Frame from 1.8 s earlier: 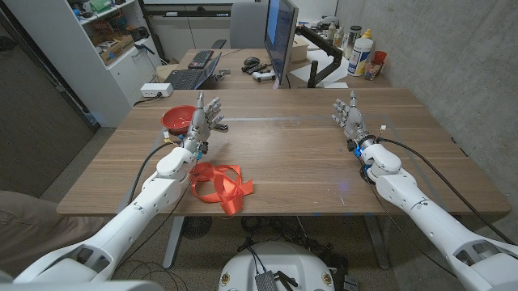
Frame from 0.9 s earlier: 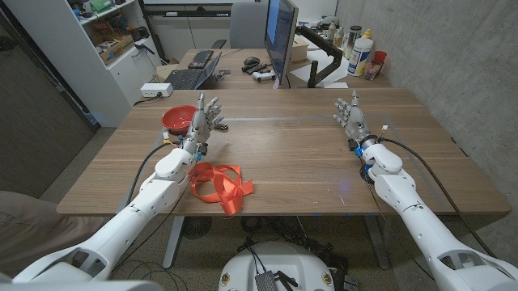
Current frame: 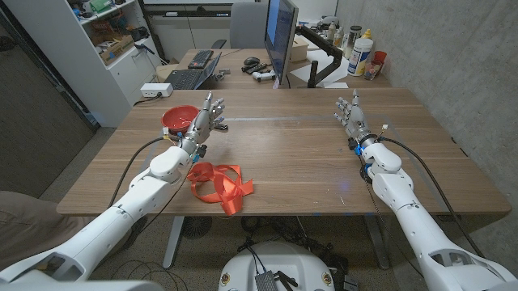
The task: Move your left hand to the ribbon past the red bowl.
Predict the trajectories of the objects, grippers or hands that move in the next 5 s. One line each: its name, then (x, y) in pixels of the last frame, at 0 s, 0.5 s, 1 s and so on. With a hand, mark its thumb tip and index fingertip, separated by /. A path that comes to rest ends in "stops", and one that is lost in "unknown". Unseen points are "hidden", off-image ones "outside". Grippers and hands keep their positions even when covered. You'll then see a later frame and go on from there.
left robot hand: (210, 92)/(223, 99) (216, 92)/(225, 99) (220, 95)/(225, 99) (224, 98)/(226, 100) (230, 101)/(226, 102) (237, 107)/(228, 105) (241, 114)/(230, 107) (245, 119)/(232, 111) (249, 124)/(234, 115) (252, 128)/(236, 118) (254, 130)/(241, 116)

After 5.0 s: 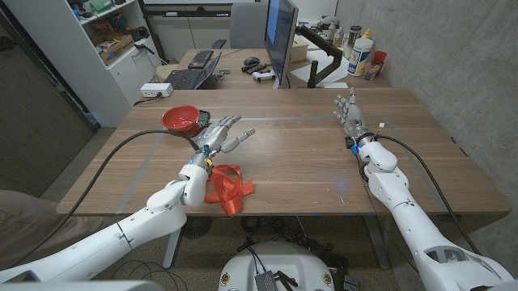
left robot hand: (254, 130)/(241, 116) (259, 135)/(247, 118) (263, 140)/(252, 122) (263, 146)/(252, 127) (262, 150)/(251, 130) (261, 154)/(250, 132) (262, 157)/(250, 133) (264, 163)/(253, 139) (264, 168)/(254, 145) (261, 172)/(250, 148) (257, 174)/(245, 151)

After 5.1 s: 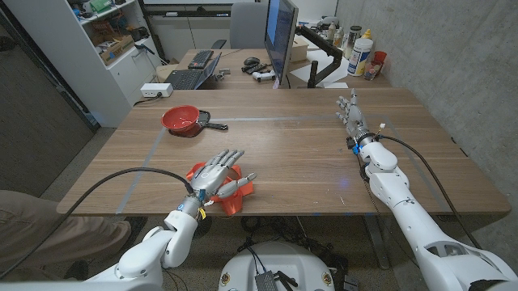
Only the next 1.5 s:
left robot hand: (256, 175)/(244, 151) (250, 176)/(238, 154) (247, 178)/(234, 156) (246, 179)/(232, 158)

